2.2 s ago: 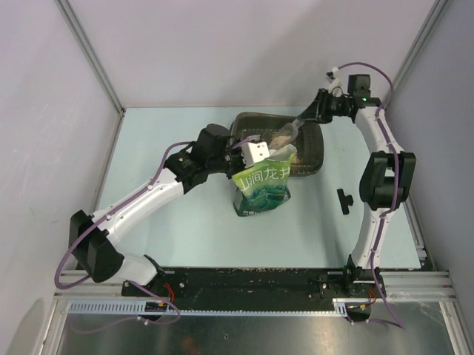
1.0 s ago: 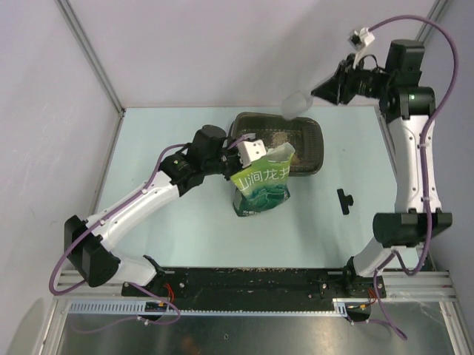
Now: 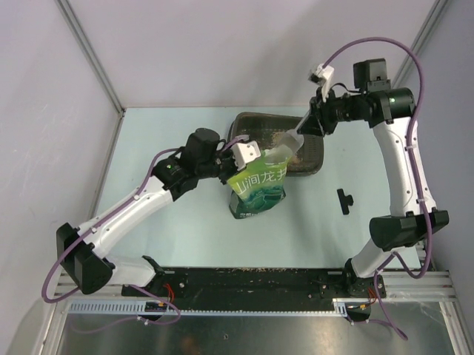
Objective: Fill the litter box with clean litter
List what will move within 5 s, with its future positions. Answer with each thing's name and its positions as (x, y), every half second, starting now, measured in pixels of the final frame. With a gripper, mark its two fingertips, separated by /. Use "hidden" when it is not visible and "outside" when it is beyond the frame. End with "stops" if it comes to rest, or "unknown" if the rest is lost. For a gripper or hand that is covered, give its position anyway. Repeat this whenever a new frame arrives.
clear plastic scoop: (292, 139) (281, 156) (272, 171) (265, 173) (270, 162) (281, 156) (288, 152) (293, 148) (300, 142) (307, 132) (316, 125)
robot's left gripper: (245, 166)/(245, 166) (251, 171)/(251, 171) (254, 171)/(254, 171) (253, 170)/(253, 170) (251, 166)/(251, 166) (250, 168)/(250, 168) (249, 167)/(249, 167) (249, 167)/(249, 167) (248, 166)/(248, 166) stops
robot's right gripper: (297, 131)/(300, 127) (278, 154)/(280, 151) (277, 167)/(281, 165) (267, 167)/(270, 167) (280, 150)/(281, 152) (290, 145)/(291, 148) (302, 137)/(302, 141) (313, 133)/(312, 137) (320, 128)/(320, 131) (328, 119)/(327, 122) (338, 116)/(337, 119)

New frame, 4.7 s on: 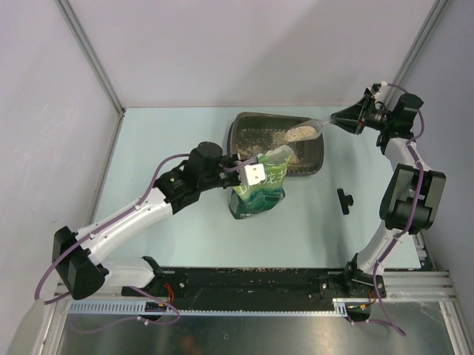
green litter bag: (260, 184) (260, 184) (260, 184) (259, 184) (259, 184) (259, 184) (253, 190) stops
clear plastic scoop: (310, 129) (320, 124) (320, 131) (318, 137) (310, 112) (311, 112) (289, 144) (276, 162) (268, 171) (261, 180) (256, 177)
robot's left gripper: (246, 166)/(246, 166) (245, 166)/(245, 166) (244, 167)/(244, 167) (244, 168)/(244, 168) (242, 168)/(242, 168) (243, 168)/(243, 168) (240, 174)/(240, 174) stops
robot's right gripper: (332, 116)/(331, 119) (341, 114)/(341, 117) (340, 126)/(341, 128) (335, 125)/(338, 128) (316, 101)/(320, 100) (318, 100)/(322, 98) (301, 135)/(304, 131) (279, 152)/(281, 148) (273, 158)/(278, 155) (264, 172)/(268, 170) (261, 168)/(263, 168)

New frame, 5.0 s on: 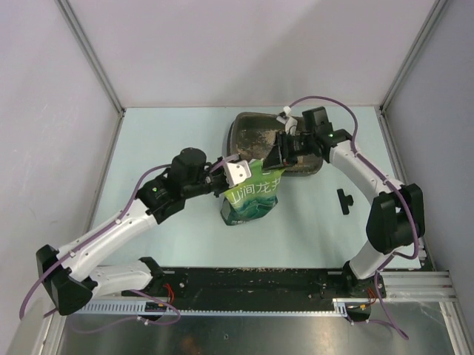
clear plastic scoop: (256, 177) (277, 162) (281, 159) (287, 156) (298, 150) (313, 130) (316, 117) (315, 127) (330, 141) (345, 154) (345, 171)
robot's left gripper: (242, 175)/(242, 175) (240, 174)/(240, 174) (242, 173)/(242, 173) (247, 169)/(247, 169) (247, 166)/(247, 166) (247, 166)/(247, 166) (246, 166)/(246, 166) (246, 167)/(246, 167) (244, 169)/(244, 169) (244, 172)/(244, 172) (240, 174)/(240, 174)
robot's right gripper: (261, 167)/(264, 168) (289, 149)/(290, 151) (294, 146)/(294, 149) (307, 140)/(307, 144) (319, 137)/(318, 141) (333, 120)/(332, 123) (337, 106)/(337, 109) (330, 115)/(332, 117) (330, 115)/(334, 115) (354, 134)/(359, 135) (355, 161)/(359, 163)

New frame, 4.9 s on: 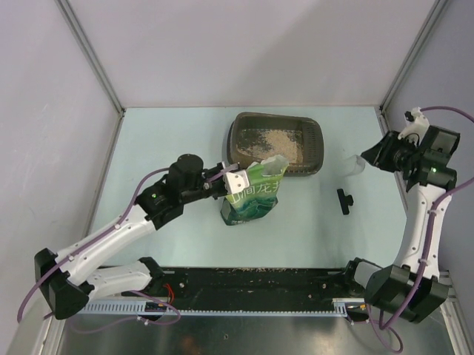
clear plastic scoop: (354, 164) (323, 186) (323, 185) (323, 184) (327, 174) (329, 170) stops
robot's left gripper: (242, 175)/(242, 175) (238, 171)/(238, 171) (236, 172)/(236, 172) (237, 172)/(237, 172) (236, 173)/(236, 173) (232, 174)/(232, 174) (222, 170)/(222, 170) (228, 172)/(228, 172) (230, 171)/(230, 171) (236, 170)/(236, 170) (242, 169)/(242, 169)
robot's right gripper: (362, 154)/(367, 155) (342, 170)/(345, 173) (333, 172)/(336, 175) (334, 173)/(336, 176) (348, 161)/(363, 171) (276, 136)/(291, 119) (301, 168)/(301, 141) (311, 116)/(328, 120) (262, 156)/(274, 152) (274, 164)/(274, 164) (291, 164)/(299, 161)

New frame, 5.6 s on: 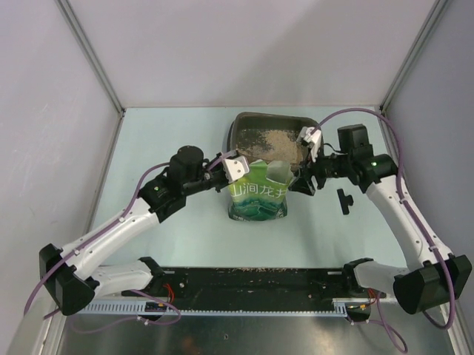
robot's left gripper: (243, 168)/(243, 168) (243, 167)/(243, 167) (238, 149)/(244, 161) (241, 110)/(241, 110) (277, 151)/(277, 151) (283, 166)/(283, 166) (281, 167)/(281, 167) (278, 162)/(278, 162) (283, 168)/(283, 168) (280, 164)/(280, 164) (260, 155)/(260, 155)
robot's right gripper: (288, 188)/(294, 175) (275, 184)/(279, 176) (276, 178)/(277, 177) (278, 175)/(278, 175) (280, 173)/(281, 173) (284, 171)/(287, 167) (282, 172)/(288, 164) (278, 174)/(280, 172) (277, 178)/(282, 171) (282, 177)/(291, 163) (277, 176)/(282, 162)

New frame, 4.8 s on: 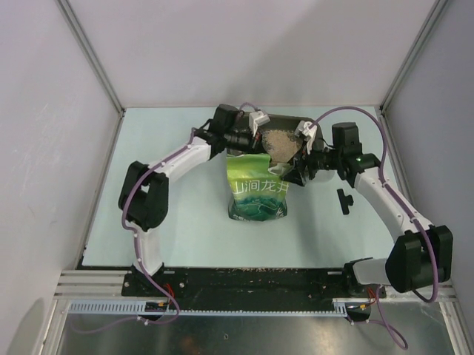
robot's left gripper: (272, 160)/(272, 160) (246, 151)/(246, 151) (229, 147)/(229, 147) (217, 157)/(217, 157) (205, 160)/(211, 166) (220, 163)/(225, 172) (234, 159)/(239, 168) (219, 169)/(225, 181) (237, 174)/(242, 183) (244, 174)/(245, 175) (237, 179)/(237, 179)
robot's right gripper: (280, 178)/(287, 164) (275, 174)/(279, 163) (275, 175)/(276, 170) (273, 172)/(274, 168) (273, 172)/(273, 172) (274, 174)/(274, 174) (274, 174)/(274, 174) (275, 174)/(275, 174) (275, 174)/(275, 174) (275, 175)/(275, 175) (276, 179)/(276, 179)

